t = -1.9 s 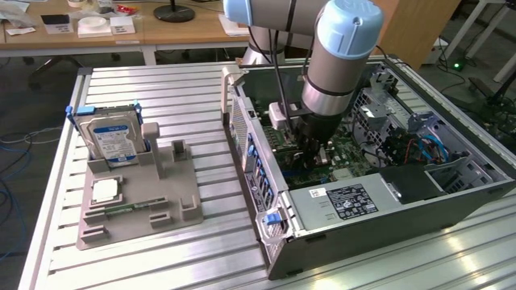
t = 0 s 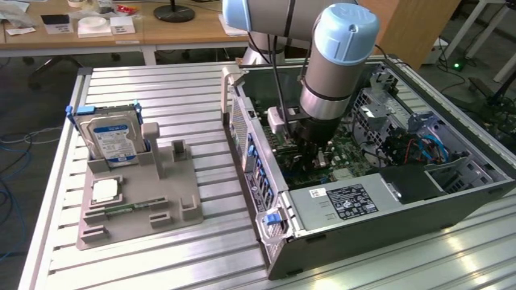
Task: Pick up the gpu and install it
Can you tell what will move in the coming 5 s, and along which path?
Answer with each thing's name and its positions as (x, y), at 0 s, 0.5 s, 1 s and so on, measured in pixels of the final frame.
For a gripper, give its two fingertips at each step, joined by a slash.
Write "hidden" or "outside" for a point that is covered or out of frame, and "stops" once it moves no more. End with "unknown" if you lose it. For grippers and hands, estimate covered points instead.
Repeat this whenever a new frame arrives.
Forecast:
gripper: (298, 166)/(301, 173) (298, 166)/(301, 173) (298, 165)/(301, 173) (299, 160)/(303, 170) (302, 154)/(306, 163) (304, 146)/(308, 156) (305, 145)/(309, 155) (306, 149)/(307, 151) stops

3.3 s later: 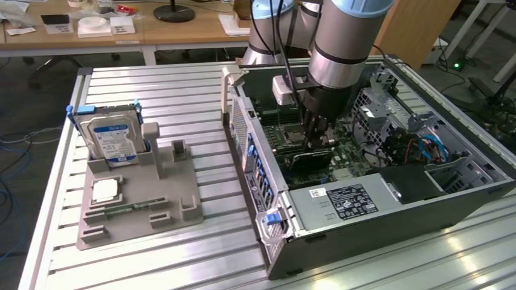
gripper: (305, 147)/(308, 153) (307, 150)/(307, 150) (307, 150)/(307, 150) (306, 150)/(307, 150) (306, 150)/(306, 150) (302, 150)/(302, 151) (298, 151)/(298, 151) (297, 151)/(297, 152) (293, 152)/(293, 152) stops

